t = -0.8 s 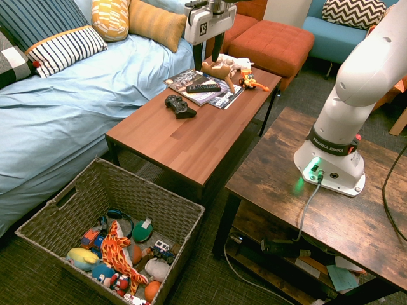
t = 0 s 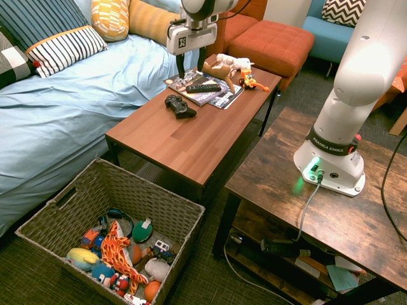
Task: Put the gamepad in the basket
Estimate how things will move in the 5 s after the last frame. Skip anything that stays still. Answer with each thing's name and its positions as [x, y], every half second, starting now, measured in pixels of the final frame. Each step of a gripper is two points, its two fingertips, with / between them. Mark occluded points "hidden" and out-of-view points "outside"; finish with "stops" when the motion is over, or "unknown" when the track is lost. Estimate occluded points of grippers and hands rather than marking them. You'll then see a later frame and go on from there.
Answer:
black gamepad: [180, 107] [180, 107] [180, 107] [180, 107] [180, 107] [181, 102] [174, 87] [153, 96] [130, 134] [106, 182] [103, 216]
robot gripper: [182, 78]/[200, 71] [163, 90]/[181, 84] [167, 104]/[184, 95] [169, 108]/[187, 102] [170, 110]/[187, 106] [172, 107]/[186, 102] [166, 93]/[178, 87] [144, 106]/[157, 94] [120, 147]/[133, 132] [96, 195]/[110, 180] [90, 212]/[105, 196]

